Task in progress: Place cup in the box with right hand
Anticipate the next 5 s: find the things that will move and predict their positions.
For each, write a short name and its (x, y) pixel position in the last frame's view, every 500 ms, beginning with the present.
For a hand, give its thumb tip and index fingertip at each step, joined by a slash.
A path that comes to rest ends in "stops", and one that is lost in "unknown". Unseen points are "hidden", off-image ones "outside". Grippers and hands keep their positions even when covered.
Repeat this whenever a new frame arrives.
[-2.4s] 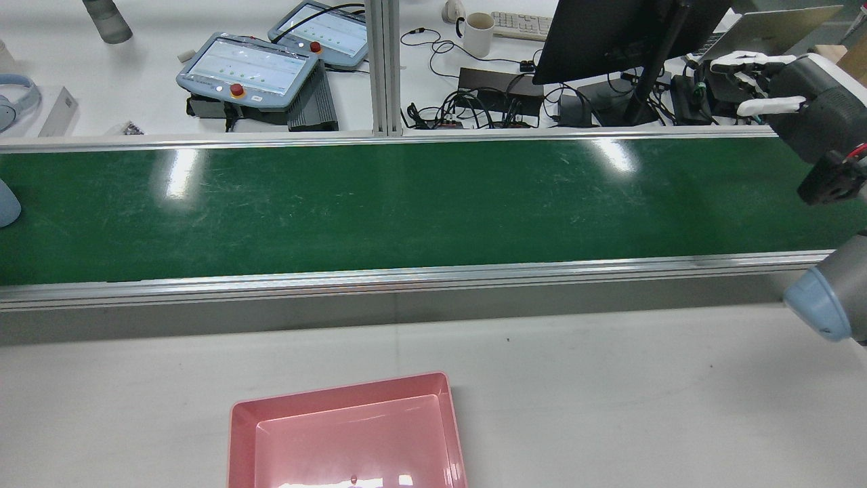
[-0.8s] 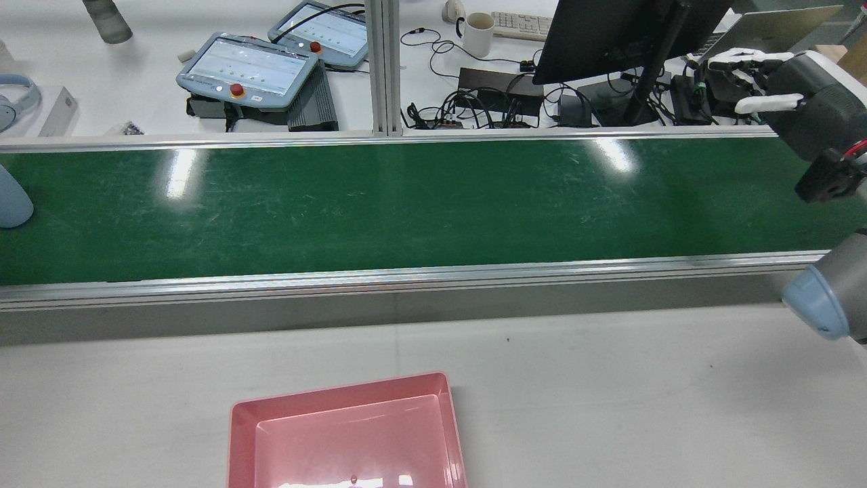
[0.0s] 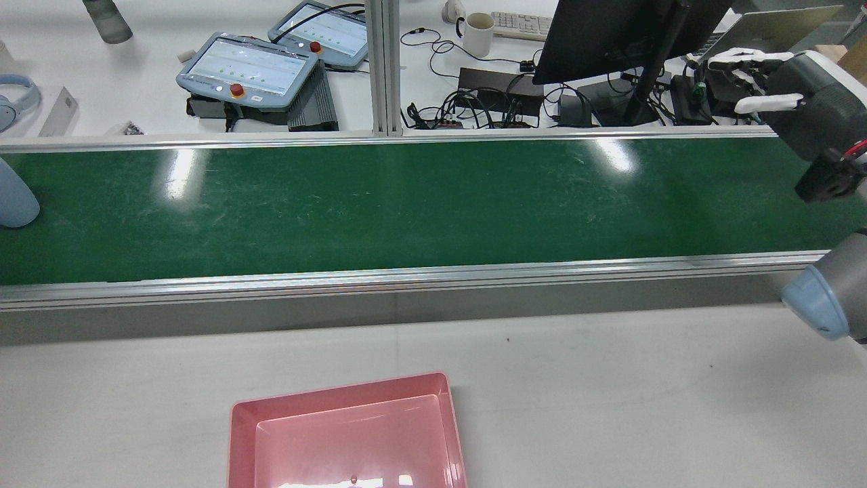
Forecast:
light blue plastic cup: (0, 187) (0, 187) (0, 187) (3, 187) (6, 187) (10, 186) (14, 186) (18, 186) (23, 186) (26, 186) (30, 186)

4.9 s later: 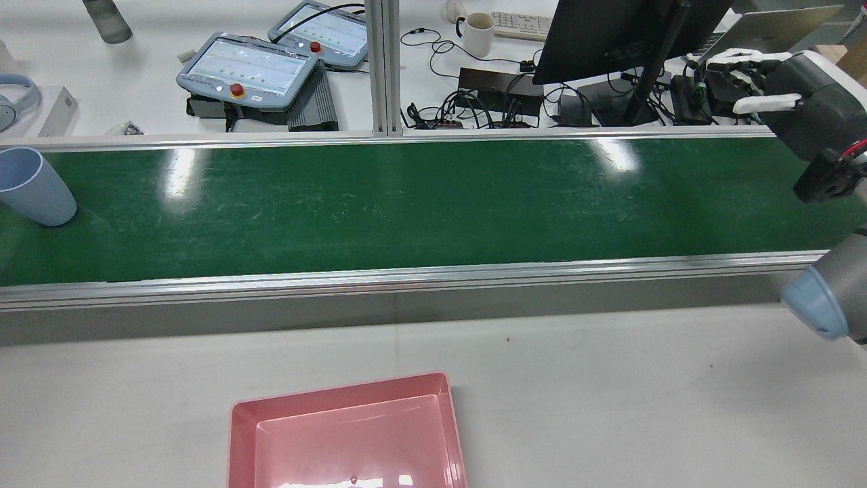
light blue plastic cup: (30, 186) (33, 186) (36, 186) (41, 186) (43, 186) (48, 186) (52, 184) (53, 184) (59, 184) stops
right robot hand: (734, 107)/(707, 61) (734, 107)/(707, 61) (734, 107)/(707, 61) (739, 103)/(715, 39) (743, 98)/(722, 30) (755, 97)/(728, 27) (763, 95)/(726, 33) (757, 100)/(722, 37) (739, 109)/(707, 52) (741, 110)/(704, 62) (741, 110)/(704, 62)

